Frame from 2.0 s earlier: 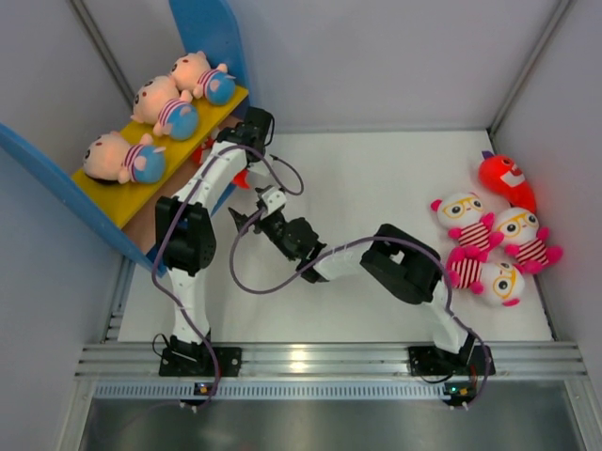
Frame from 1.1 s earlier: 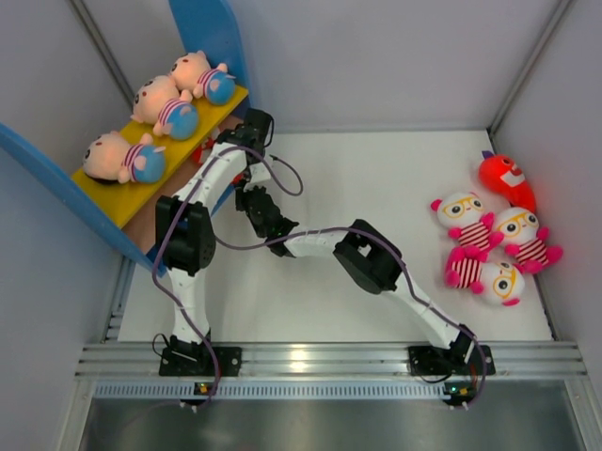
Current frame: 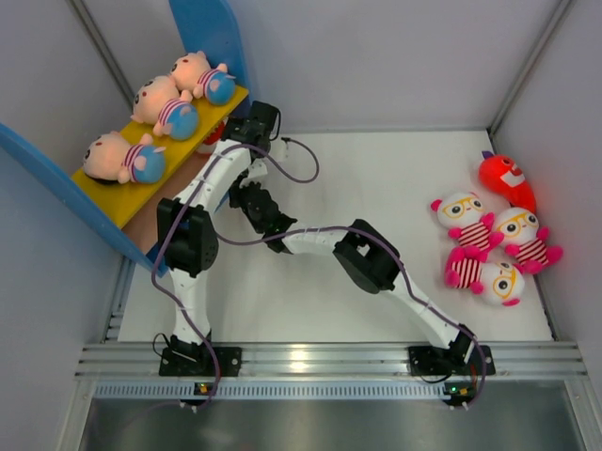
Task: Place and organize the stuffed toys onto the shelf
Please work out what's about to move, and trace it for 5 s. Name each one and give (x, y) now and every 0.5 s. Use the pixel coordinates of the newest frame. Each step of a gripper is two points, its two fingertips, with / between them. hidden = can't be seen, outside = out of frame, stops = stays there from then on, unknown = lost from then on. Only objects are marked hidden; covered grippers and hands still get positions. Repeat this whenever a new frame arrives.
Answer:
red shark plush: (508, 181) (508, 181) (508, 181) (508, 181) (508, 181) (507, 181) (506, 181) (412, 144) (289, 181) (219, 224) (212, 229)
robot's left gripper: (228, 130)/(227, 159) (225, 126)/(233, 154) (232, 133)/(238, 152) (229, 121)/(237, 140) (241, 123)/(253, 146) (254, 127)/(270, 155) (234, 169)/(251, 201) (216, 196)/(233, 229) (183, 230)/(206, 264) (180, 244)/(204, 277) (165, 244)/(196, 275)
robot's right gripper: (228, 179)/(228, 179) (218, 174)/(223, 173) (230, 184)/(245, 179) (254, 193)/(270, 183) (354, 180)/(381, 173) (483, 153)/(515, 165) (496, 172)/(504, 174) (453, 135)/(455, 135) (277, 190)/(279, 189) (227, 228)/(228, 226) (218, 234)/(220, 233)

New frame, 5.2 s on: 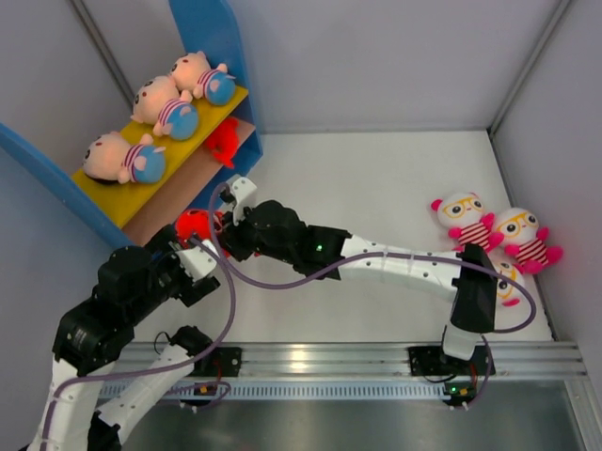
red shark plush: (211, 232) (228, 240) (232, 243) (236, 246) (237, 242) (239, 210) (228, 181) (195, 207) (177, 196) (173, 191) (170, 185)
robot's left gripper: (180, 239)/(207, 271) (209, 247)/(210, 249) (214, 250)/(216, 252) (213, 252)/(214, 255) (204, 254)/(209, 262) (169, 258)/(200, 284) (128, 281)/(167, 293) (122, 285)/(162, 295) stops
robot's right gripper: (215, 239)/(217, 237) (220, 246)/(221, 244) (264, 238)/(275, 217) (275, 253)/(279, 231) (258, 249)/(259, 248) (273, 220)/(274, 219) (246, 193)/(248, 192) (223, 223)/(224, 222) (192, 210)/(194, 209) (174, 193)/(189, 191) (185, 197)/(207, 193)

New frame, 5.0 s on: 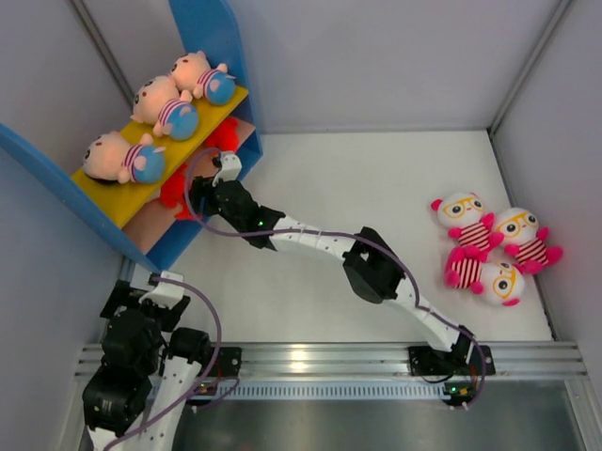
pink and white panda plush: (468, 223) (468, 223) (468, 223) (467, 217) (445, 206) (377, 205) (307, 248) (306, 250) (307, 250) (292, 228) (252, 172)
robot's left gripper: (121, 288)/(161, 297) (139, 282)/(177, 297) (171, 274)/(199, 299) (181, 266)/(206, 292) (181, 266)/(204, 294) (186, 265)/(212, 289) (192, 247)/(221, 270) (200, 245)/(227, 265) (189, 257)/(218, 279) (174, 280)/(204, 297) (161, 277)/(194, 289)
robot's right gripper: (185, 196)/(207, 191) (234, 171)/(264, 162) (449, 217)/(479, 232) (454, 224)/(480, 238) (459, 222)/(460, 222) (385, 196)/(386, 196) (303, 224)/(304, 224) (294, 242)/(312, 231) (324, 241)/(345, 237) (324, 243)/(325, 243) (272, 178)/(272, 179)

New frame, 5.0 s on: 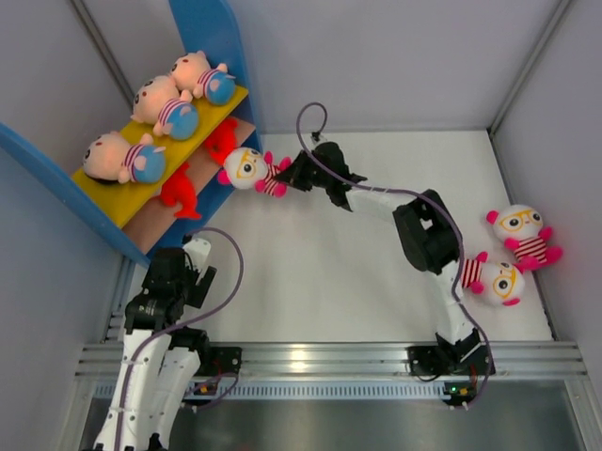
red shark plush: (215, 136) (201, 138) stops
pink and white panda plush: (253, 171) (241, 180) (229, 161) stops
pink and white panda plush: (525, 236) (525, 236) (525, 236) (525, 236) (525, 236) (525, 236) (525, 236) (525, 236) (525, 236) (525, 234) (521, 222)
robot's right gripper: (276, 179)/(277, 180) (258, 191)/(259, 192) (243, 170)/(249, 175) (243, 164)/(248, 168) (240, 160)/(255, 173) (238, 157)/(258, 169) (280, 165)/(306, 175) (476, 194)/(498, 224) (521, 246)/(535, 279) (525, 245)/(541, 276) (524, 249)/(525, 251)

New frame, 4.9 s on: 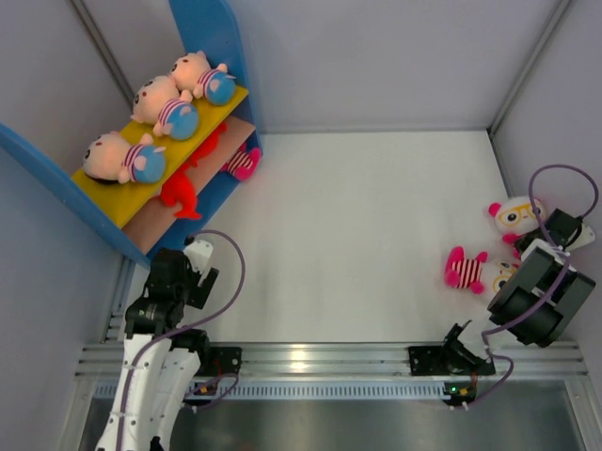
pink and white panda plush: (527, 229) (478, 203) (322, 188) (229, 200) (201, 191) stops
pink and white panda plush: (485, 278) (485, 278) (485, 278) (485, 278) (485, 278) (485, 278) (485, 278) (485, 278) (485, 280) (428, 230) (328, 207)
robot's left gripper: (165, 276)/(198, 289) (161, 277)/(195, 289) (155, 279)/(190, 288) (154, 279)/(189, 288) (155, 279)/(190, 288) (156, 278)/(191, 288) (155, 279)/(190, 288) (156, 278)/(191, 288) (158, 277)/(192, 287) (162, 275)/(195, 287) (184, 236)/(214, 260)
robot's right gripper: (524, 248)/(528, 255) (486, 197)/(487, 198) (335, 184)/(337, 184) (245, 209)/(246, 209) (209, 203)/(211, 204) (204, 207)/(216, 215) (263, 202)/(282, 208) (450, 214)/(478, 237) (451, 261)/(468, 274) (440, 241)/(441, 241) (316, 215)/(317, 214)

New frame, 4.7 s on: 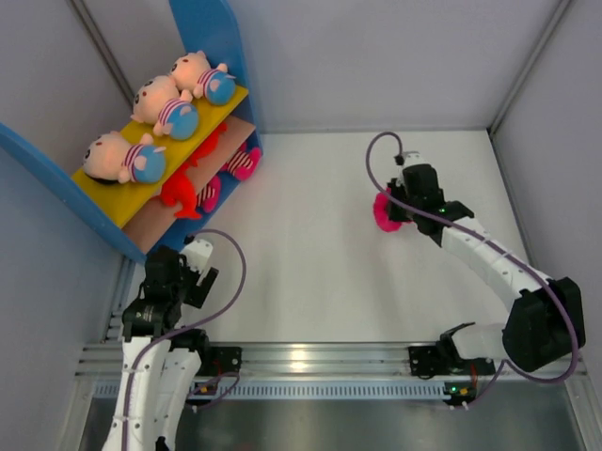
pink and white panda plush: (402, 207) (290, 210) (257, 221) (232, 231) (230, 232) (204, 245) (189, 242) (177, 236) (168, 231) stops
robot's left gripper: (166, 272)/(198, 287) (203, 232)/(228, 261) (216, 235)/(237, 265) (214, 233)/(234, 263) (228, 253)/(228, 253) (205, 267)/(205, 267) (190, 244)/(190, 245) (181, 248)/(181, 248) (173, 245)/(175, 247) (162, 239)/(182, 252) (172, 249)/(193, 268)
robot's right gripper: (389, 209)/(390, 208) (275, 232)/(275, 231) (243, 248)/(243, 247) (234, 252)/(234, 251) (234, 253)/(233, 249) (263, 257)/(267, 236) (272, 256)/(278, 236) (275, 258)/(280, 238) (276, 257)/(282, 237) (278, 255)/(285, 234) (303, 227)/(322, 216)

